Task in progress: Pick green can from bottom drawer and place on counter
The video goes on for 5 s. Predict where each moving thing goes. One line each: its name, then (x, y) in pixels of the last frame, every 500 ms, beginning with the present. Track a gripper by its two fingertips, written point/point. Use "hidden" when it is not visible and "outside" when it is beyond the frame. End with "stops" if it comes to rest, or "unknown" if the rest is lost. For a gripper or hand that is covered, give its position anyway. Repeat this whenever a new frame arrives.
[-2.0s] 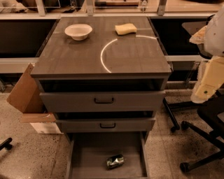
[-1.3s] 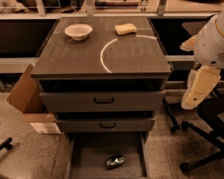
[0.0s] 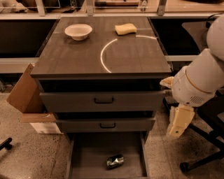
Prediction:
robot gripper: (160, 83)/(170, 137) (154, 97)/(168, 149) (149, 102)/(163, 152) (139, 112)/(151, 161) (131, 120)/(141, 167) (127, 123)/(137, 168) (126, 126)/(137, 168) (125, 133)/(137, 171) (123, 139)/(135, 175) (120, 140)/(133, 175) (119, 141)/(132, 175)

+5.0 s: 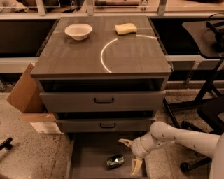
robot gripper: (119, 141)/(132, 175) (117, 142)/(130, 176) (115, 144)/(127, 177) (116, 141)/(125, 173) (114, 141)/(124, 171) (112, 143)/(121, 173) (109, 146)/(118, 174) (108, 147)/(117, 176) (108, 151)/(115, 173) (109, 154)/(113, 168) (109, 153)/(114, 166)

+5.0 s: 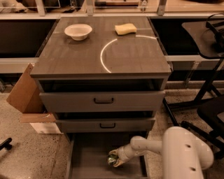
green can: (116, 158) (122, 153) (124, 151) (125, 151) (128, 145) (131, 141) (132, 138) (134, 134) (140, 123) (145, 114) (147, 111)
robot gripper: (109, 153)/(114, 166) (115, 148)/(120, 162) (118, 146)/(123, 160) (118, 145)/(124, 159) (121, 139)/(128, 153) (123, 134)/(131, 149) (124, 132)/(132, 146) (126, 127)/(135, 142) (130, 115)/(142, 131) (134, 107)/(147, 123) (135, 103)/(149, 121)

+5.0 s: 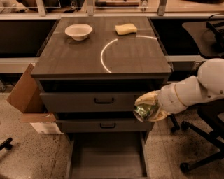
green can: (147, 111) (150, 93) (154, 75) (153, 71) (153, 62) (151, 53) (148, 46) (141, 45) (137, 44) (134, 44) (133, 45)
robot gripper: (135, 103)/(149, 121) (139, 85)/(152, 103) (142, 67)/(155, 86) (141, 64)/(153, 83) (142, 55)/(152, 74) (140, 45)/(150, 65) (137, 37)/(146, 59) (132, 36)/(139, 57) (128, 36)/(133, 55) (125, 36)/(129, 54) (124, 36)/(128, 53)

